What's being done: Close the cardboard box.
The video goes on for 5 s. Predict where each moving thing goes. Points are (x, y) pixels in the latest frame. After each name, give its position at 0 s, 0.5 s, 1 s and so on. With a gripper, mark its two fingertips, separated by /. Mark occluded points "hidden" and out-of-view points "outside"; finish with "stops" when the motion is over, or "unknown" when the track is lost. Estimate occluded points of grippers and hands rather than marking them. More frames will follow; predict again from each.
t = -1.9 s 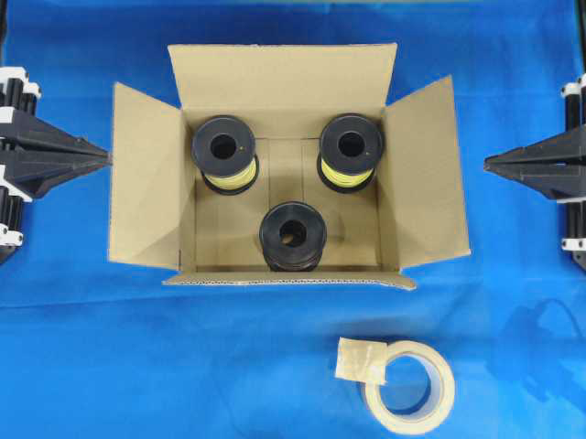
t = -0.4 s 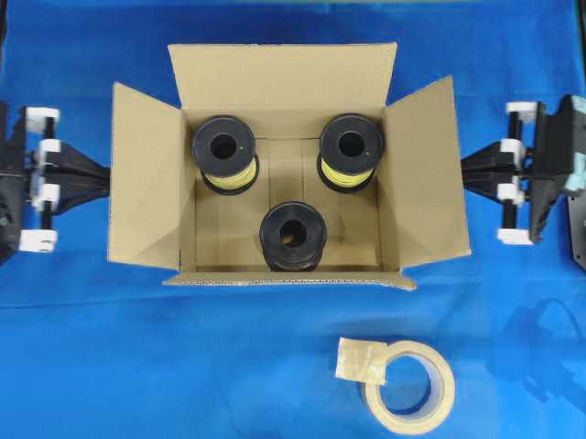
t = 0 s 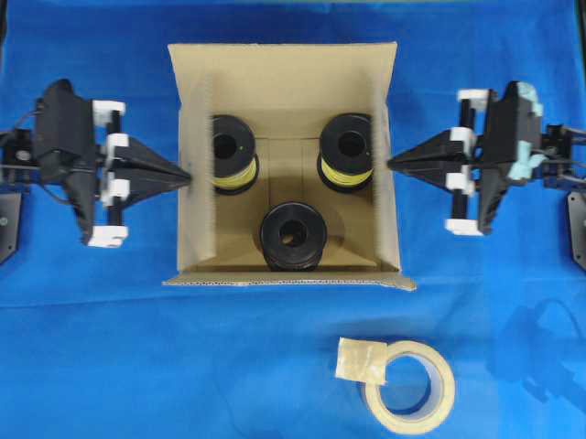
cardboard box: (288, 170) (288, 170) (288, 170) (288, 166) (287, 162) (287, 159) stops
robot's left gripper: (186, 178)/(186, 182) (255, 172)/(256, 176) (265, 181)/(265, 184) (300, 143)/(300, 147) (321, 104)/(322, 108) (319, 109)/(320, 113) stops
robot's right gripper: (392, 167)/(393, 160) (335, 162)/(336, 156) (326, 170)/(328, 164) (325, 173)/(326, 166) (325, 176)/(326, 170) (324, 178)/(325, 171) (331, 181)/(332, 174) (400, 292)/(398, 283) (384, 350)/(381, 342) (378, 291)/(377, 283) (370, 233)/(370, 226)

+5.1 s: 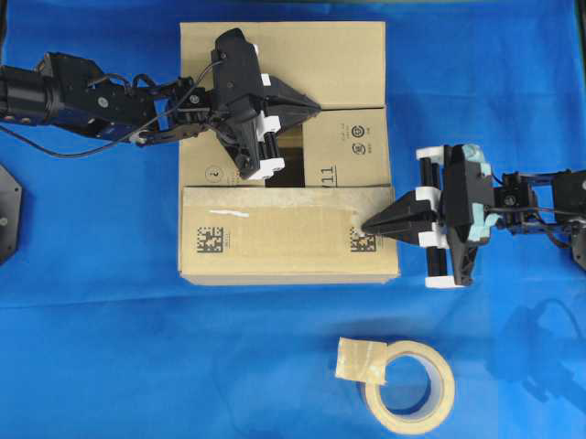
cardboard box: (287, 157) (287, 157) (287, 157) (287, 158) (287, 166) (287, 193) stops
robot's left gripper: (318, 107)/(319, 111) (317, 96)/(318, 100) outside outside/(283, 3) (285, 23)/(286, 27) (269, 102)/(270, 106) (254, 148)/(255, 152) (255, 161)/(256, 164) (256, 162)/(257, 165) (218, 173)/(218, 176) (210, 180)/(211, 183)
robot's right gripper: (369, 234)/(369, 227) (367, 233)/(367, 226) (366, 230)/(366, 223) (366, 227)/(366, 220) (365, 223)/(365, 216) (364, 218)/(365, 212) (364, 216)/(364, 209) (364, 187)/(365, 180) stops

